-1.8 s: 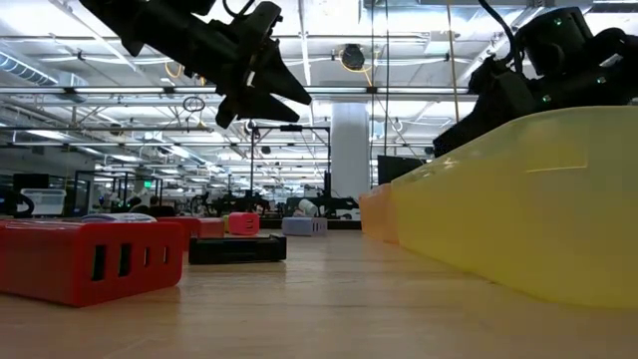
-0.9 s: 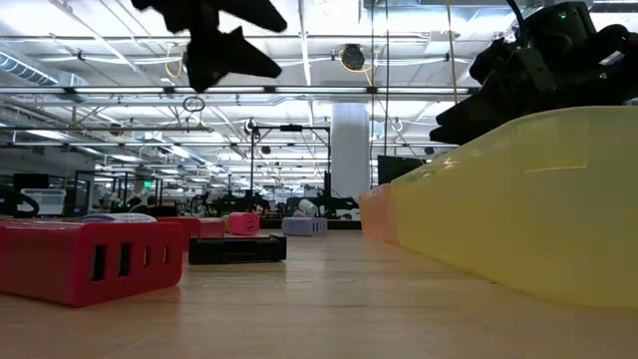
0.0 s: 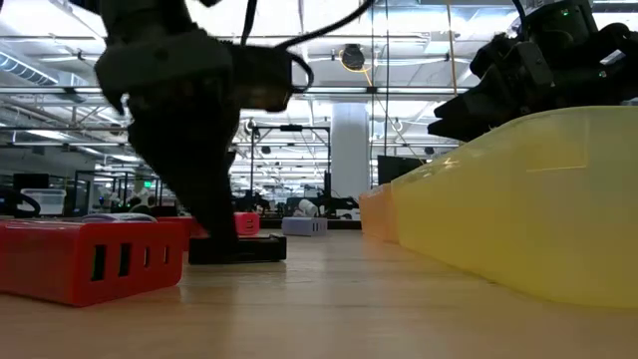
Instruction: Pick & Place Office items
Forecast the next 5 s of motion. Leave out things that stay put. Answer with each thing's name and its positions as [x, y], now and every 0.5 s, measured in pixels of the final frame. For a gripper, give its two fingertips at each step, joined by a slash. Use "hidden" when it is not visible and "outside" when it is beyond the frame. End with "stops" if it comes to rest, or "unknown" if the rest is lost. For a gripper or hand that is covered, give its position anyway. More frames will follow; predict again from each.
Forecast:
black rectangular battery charger: [237, 249] [234, 247] [232, 246] [249, 200] [298, 90] [294, 93] [254, 81] [253, 81] [278, 86] [327, 73] [336, 60]
robot's left gripper: [235, 243]/[238, 244] [203, 257]/[201, 268] [223, 254]/[221, 266] [200, 249]/[195, 262] [282, 115]/[282, 106] [296, 119]/[295, 106] [246, 92]/[249, 85] [253, 87]/[254, 79] [275, 90]/[277, 81] [326, 84]/[329, 75] [334, 71]/[335, 62]
robot's right gripper: [431, 125]/[424, 138] [431, 125]/[425, 139] [431, 125]/[425, 139] [432, 126]/[425, 139] [432, 126]/[425, 140] [432, 127]/[425, 140] [430, 121]/[423, 133] [427, 105]/[420, 119] [407, 89]/[403, 103] [372, 71]/[368, 84] [360, 56]/[354, 78]

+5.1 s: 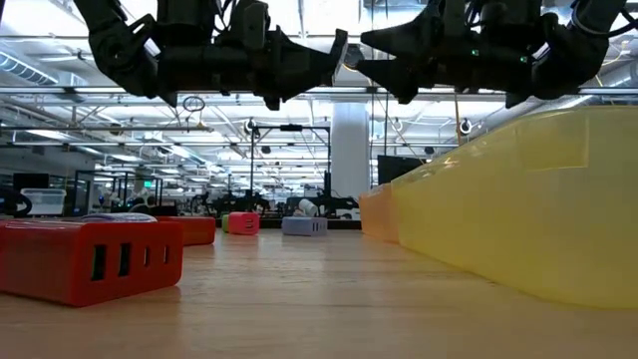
black rectangular battery charger: [337, 58] [348, 54] [350, 53] [351, 54] [365, 64] [405, 136] [422, 171] [421, 173] hidden hidden hidden
robot's left gripper: [334, 71]/[336, 61] [348, 65]/[351, 54] [349, 64]/[351, 53] [347, 70]/[352, 54] [311, 72]/[314, 57] [272, 116]/[278, 104] [269, 120]/[275, 105] [269, 122]/[275, 107] [269, 123]/[275, 106] [226, 187]/[246, 180] [228, 203]/[243, 207]
robot's right gripper: [359, 52]/[353, 75] [346, 48]/[339, 71] [345, 50]/[341, 63] [345, 52]/[341, 62] [363, 57]/[360, 67] [394, 133]/[396, 141] [414, 173]/[419, 178] [411, 170]/[421, 178] [412, 169]/[427, 177] [410, 162]/[424, 171] [409, 159]/[423, 168]

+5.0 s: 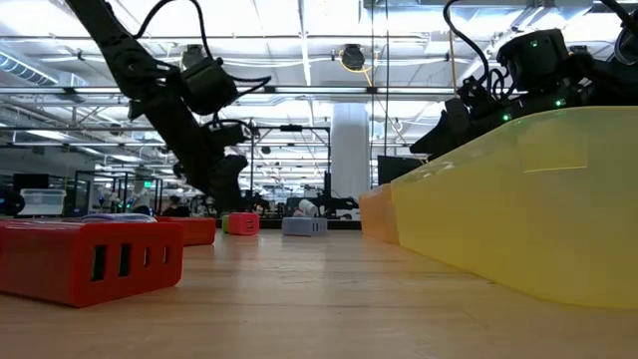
light green charger: [233, 223] hidden [237, 223] [238, 222] [245, 195] [281, 101] [313, 48] [344, 35] [351, 34] [353, 36] [355, 40]
robot's left gripper: [231, 203]/[244, 207] [223, 213]/[231, 218] [239, 233]/[244, 239] [241, 237]/[244, 239] [250, 206]/[254, 205] [301, 89]/[303, 80] [324, 49]/[326, 36] [360, 32]/[363, 18] [361, 32]/[364, 16] [360, 36]/[363, 19] [367, 34]/[371, 16]
robot's right gripper: [409, 159]/[423, 168] [409, 159]/[423, 168] [409, 159]/[423, 168] [408, 158]/[422, 168] [408, 159]/[422, 168] [402, 129]/[406, 143] [383, 69]/[378, 86] [360, 68]/[367, 58] [355, 49]/[365, 32] [347, 46]/[358, 29] [339, 52]/[351, 34]

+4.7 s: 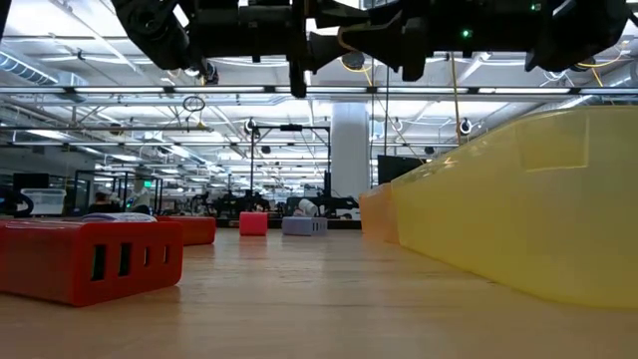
light green charger: [354, 37] [355, 42] [356, 47] [373, 52] [413, 58] [453, 64] [476, 81] [473, 115] [471, 143] hidden hidden
robot's left gripper: [364, 33]/[367, 16] [368, 34]/[371, 18] [364, 34]/[370, 9] [333, 41]/[340, 23] [269, 76]/[272, 64] [218, 76]/[220, 63] [218, 78]/[220, 63] [217, 108]/[220, 93] [218, 103]/[220, 87] [218, 102]/[220, 87] [213, 86]/[206, 63]
robot's right gripper: [342, 52]/[353, 33] [340, 49]/[351, 35] [341, 51]/[350, 40] [345, 74]/[354, 66] [396, 70]/[400, 72] [469, 58]/[447, 82] [476, 92]/[447, 120] [471, 165]/[443, 182] [471, 163]/[442, 182] [469, 150]/[437, 178] [466, 145]/[434, 173]

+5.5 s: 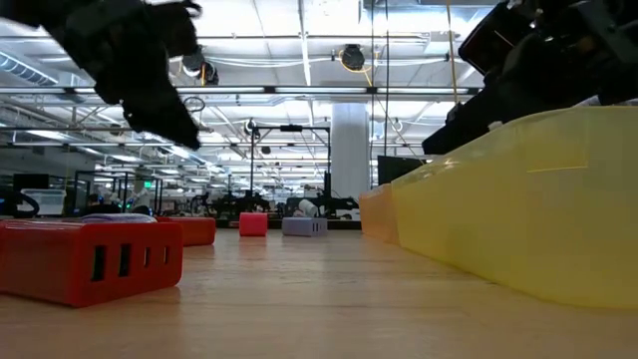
red wall charger: [185, 230] [188, 227] [191, 224] [201, 211] [214, 193] [260, 148] [325, 82] [343, 53] [346, 53] [351, 41] [349, 43]
robot's left gripper: [203, 147]/[202, 135] [161, 215]/[178, 220] [165, 235]/[191, 242] [167, 235]/[188, 242] [188, 232]/[196, 235] [269, 148]/[274, 144] [340, 91]/[342, 84] [351, 70]/[352, 60] [355, 68]/[357, 58] [361, 56]/[363, 46] [359, 60]/[361, 49]
robot's right gripper: [449, 140]/[421, 164] [444, 149]/[419, 171] [446, 152]/[421, 174] [446, 152]/[421, 174] [444, 148]/[419, 170] [420, 128]/[402, 152] [387, 75]/[378, 104] [368, 64]/[357, 94] [370, 48]/[357, 80] [348, 42]/[340, 73] [346, 47]/[341, 67]

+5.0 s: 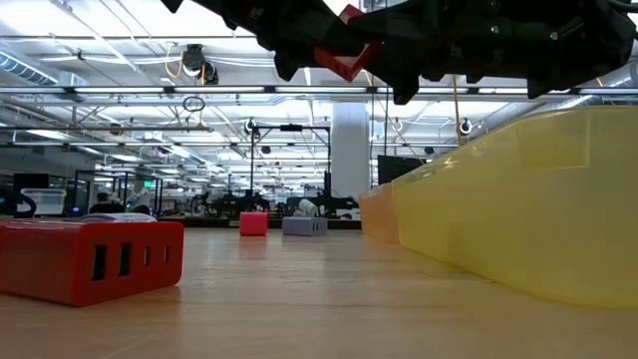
red wall charger: [349, 43] [348, 49] [350, 55] [382, 67] [435, 83] [487, 99] [514, 119] [520, 137] [518, 137] hidden hidden
robot's left gripper: [359, 60]/[361, 49] [358, 62]/[361, 48] [357, 69]/[362, 42] [315, 35]/[312, 6] [242, 55]/[239, 33] [206, 81]/[212, 63] stops
robot's right gripper: [346, 47]/[341, 67] [346, 48]/[341, 65] [350, 48]/[344, 60] [356, 52]/[350, 64] [418, 31]/[407, 46] [494, 95]/[480, 108] [516, 115]/[497, 127] [509, 142]/[493, 151] [509, 140]/[493, 151] [506, 127]/[487, 140] [506, 127]/[487, 141]

